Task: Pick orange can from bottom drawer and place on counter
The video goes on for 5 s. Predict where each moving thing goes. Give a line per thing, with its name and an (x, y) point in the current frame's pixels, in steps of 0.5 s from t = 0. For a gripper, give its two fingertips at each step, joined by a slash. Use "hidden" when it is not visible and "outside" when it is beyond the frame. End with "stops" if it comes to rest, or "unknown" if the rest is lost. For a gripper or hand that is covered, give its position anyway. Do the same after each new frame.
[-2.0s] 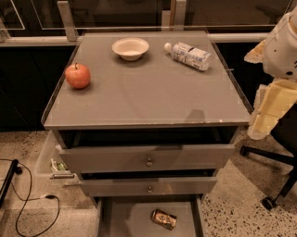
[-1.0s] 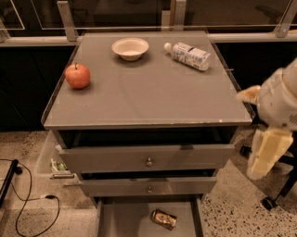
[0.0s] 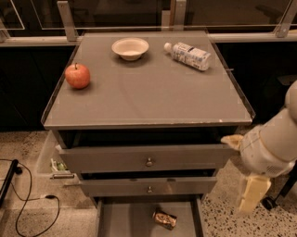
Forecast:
robot gripper: (221, 140)/(242, 213) (213, 167)/(226, 233) (209, 172)/(220, 235) (206, 174)/(217, 233) (200, 182)/(209, 235) (194, 190)/(201, 235) (192, 193)/(199, 235) (187, 197)/(193, 235) (181, 201)/(187, 235) (182, 203)/(186, 235) (181, 208)/(182, 235)

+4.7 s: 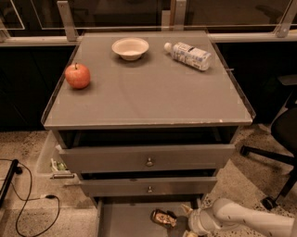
robot gripper: (182, 205)/(185, 235) (180, 209)/(180, 235) (177, 209)/(176, 235) (175, 206)/(172, 235) (173, 203)/(168, 235) (172, 202)/(166, 235) (171, 201)/(165, 235) (166, 208)/(162, 228) (166, 209)/(162, 226) (166, 210)/(162, 227) (170, 208)/(166, 226)

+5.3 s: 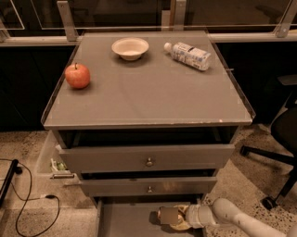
orange can: (170, 216) (178, 209) (184, 205) (186, 204) (188, 202) (193, 189) (196, 181) (198, 194) (196, 189) (186, 149) (175, 109)
robot gripper: (174, 207)/(169, 225) (181, 200)/(178, 219) (186, 196)/(183, 215) (188, 194)/(186, 214) (190, 192)/(189, 213) (194, 179)/(193, 201) (196, 168)/(196, 194) (198, 180)/(198, 209) (196, 174)/(196, 204) (185, 134)/(186, 164) (174, 93)/(176, 124)

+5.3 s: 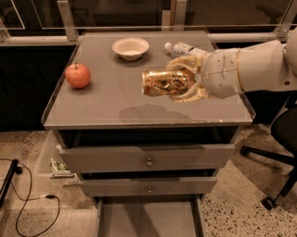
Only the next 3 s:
orange can: (168, 83) (168, 79) (168, 75) (174, 84) (177, 90) stops
robot gripper: (167, 66)/(170, 98) (168, 64)/(169, 94) (170, 62)/(168, 89) (177, 73)/(172, 99) (182, 81)/(174, 103) (182, 81)/(174, 103) (181, 82)/(173, 106)

